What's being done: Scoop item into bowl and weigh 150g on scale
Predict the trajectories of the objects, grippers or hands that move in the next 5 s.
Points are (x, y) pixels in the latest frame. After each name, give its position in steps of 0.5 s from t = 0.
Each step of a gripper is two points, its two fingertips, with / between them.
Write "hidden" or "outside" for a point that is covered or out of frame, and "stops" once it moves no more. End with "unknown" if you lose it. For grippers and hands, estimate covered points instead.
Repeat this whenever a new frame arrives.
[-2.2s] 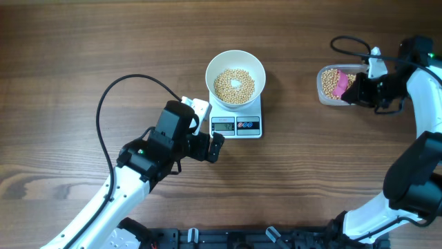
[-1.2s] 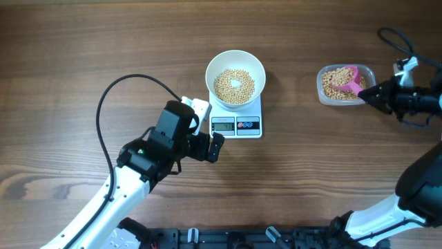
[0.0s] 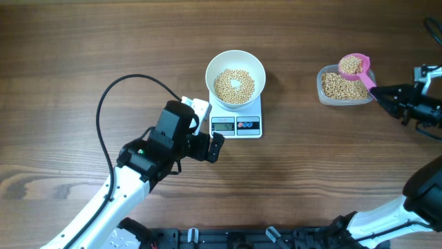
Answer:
pink scoop: (358, 71) (318, 71) (279, 71) (260, 71) (254, 73) (248, 75) (248, 68) (245, 62) (240, 59) (246, 61) (290, 64)
robot's right gripper: (370, 91)/(370, 91) (336, 82)/(336, 82) (295, 79)/(295, 79) (272, 85)/(272, 85) (262, 84)/(262, 84) (259, 88)/(260, 88) (262, 81)/(262, 81) (264, 74)/(264, 74) (264, 73)/(264, 73) (252, 79)/(252, 79) (307, 59)/(307, 59)

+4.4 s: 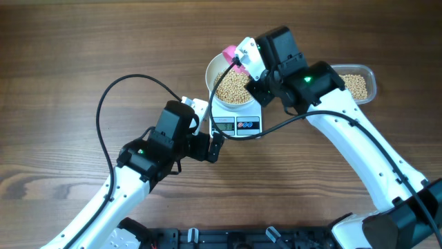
pink scoop: (237, 61) (281, 64) (325, 67) (361, 71) (359, 79) (350, 81) (342, 83) (338, 86) (340, 86) (342, 86) (348, 88)
robot's right gripper: (255, 77)/(256, 77) (290, 62)/(290, 62) (350, 78)/(350, 78) (365, 89)/(366, 89) (365, 96)/(365, 96) (351, 98)/(351, 98) (340, 99)/(340, 99) (338, 98)/(338, 98) (344, 97)/(344, 97) (348, 100)/(348, 100) (357, 100)/(357, 100)

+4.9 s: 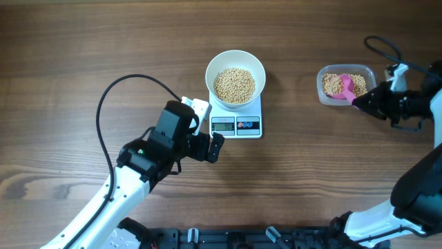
pink scoop: (346, 89) (356, 82) (351, 75) (338, 70) (293, 71) (264, 72) (248, 65) (248, 56) (244, 58) (241, 60) (246, 58)
robot's right gripper: (355, 102)/(355, 102) (367, 98)/(367, 98) (365, 94)/(365, 94) (354, 89)/(354, 89) (304, 89)/(304, 90) (284, 83)/(284, 83) (265, 77)/(265, 76) (265, 74)/(265, 74) (263, 75)/(263, 75) stops

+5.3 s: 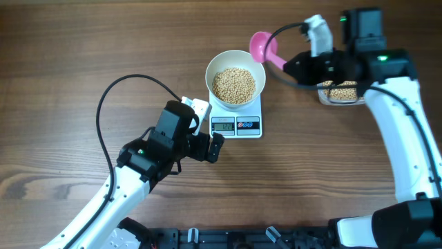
pink scoop: (268, 51) (343, 55) (377, 77) (370, 78) (363, 79) (356, 80) (352, 81) (345, 82) (339, 85) stops
robot's right gripper: (286, 67)/(286, 67) (356, 74)/(357, 74) (382, 90)/(382, 90) (361, 91)/(361, 91) (358, 93)/(359, 93) (362, 94)/(362, 94) (353, 98)/(353, 98) (341, 100)/(342, 100) (337, 100)/(337, 100) (343, 100)/(343, 100) (342, 100)/(343, 100)

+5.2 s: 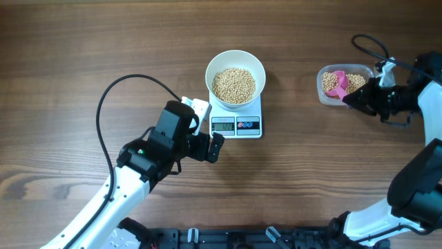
pink scoop: (339, 86) (345, 88) (354, 88) (352, 85) (349, 83) (347, 77) (343, 71) (301, 68) (268, 68) (248, 70) (246, 69)
robot's right gripper: (345, 100)/(345, 100) (353, 102)/(353, 102) (363, 102)/(363, 102) (361, 102)/(361, 102) (360, 100)/(360, 100) (361, 96)/(361, 96) (354, 91)/(354, 91) (310, 91)/(310, 91) (285, 88)/(285, 88) (265, 88)/(265, 88) (266, 80)/(267, 80)

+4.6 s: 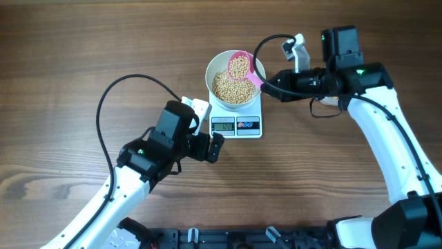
pink scoop: (245, 70) (246, 69) (247, 68) (247, 68) (243, 71) (244, 60) (246, 55) stops
robot's right gripper: (263, 87)/(264, 87) (267, 80)/(267, 80) (264, 82)/(264, 81) (267, 85)/(267, 85) (263, 88)/(263, 88) (263, 76)/(264, 76) (265, 72)/(265, 72) (264, 71)/(265, 71) (265, 71)/(265, 71) (264, 69)/(264, 69) (266, 74)/(266, 74)

